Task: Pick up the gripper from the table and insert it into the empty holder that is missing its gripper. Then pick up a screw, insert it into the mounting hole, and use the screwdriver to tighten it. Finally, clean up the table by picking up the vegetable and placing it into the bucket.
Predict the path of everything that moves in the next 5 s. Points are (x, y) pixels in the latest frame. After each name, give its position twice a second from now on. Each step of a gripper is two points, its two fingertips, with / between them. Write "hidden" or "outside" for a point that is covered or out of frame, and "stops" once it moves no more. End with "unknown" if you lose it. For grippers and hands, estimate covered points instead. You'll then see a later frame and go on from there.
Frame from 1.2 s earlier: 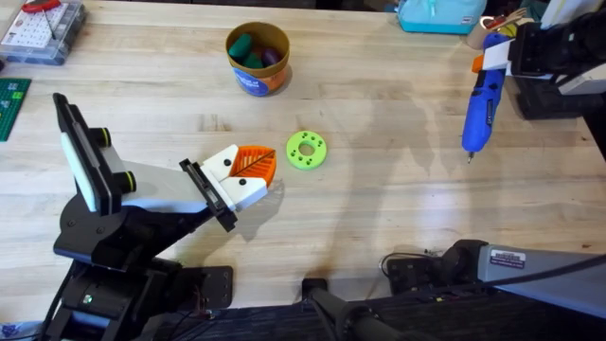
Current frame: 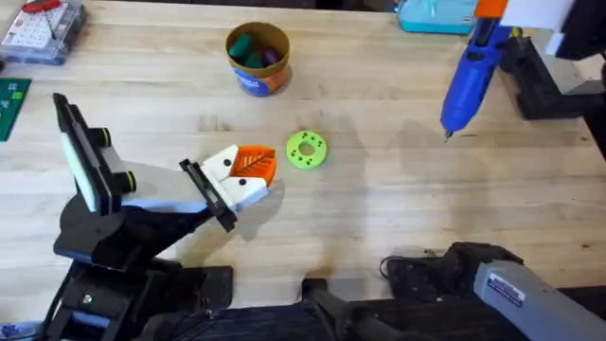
blue electric screwdriver: (476, 53) (441, 45) (318, 41) (241, 60) (214, 72) (215, 70) (216, 71) (217, 73) (226, 60) (236, 47) (245, 34)
right gripper: (475, 11)/(483, 0) (453, 0)/(462, 0) (315, 5)/(325, 0) (217, 28)/(226, 4) (182, 50)/(192, 20) (182, 50)/(192, 19) (182, 52)/(193, 20) (183, 54)/(193, 23) (194, 36)/(204, 15) (205, 18)/(215, 8) (216, 0)/(226, 0)

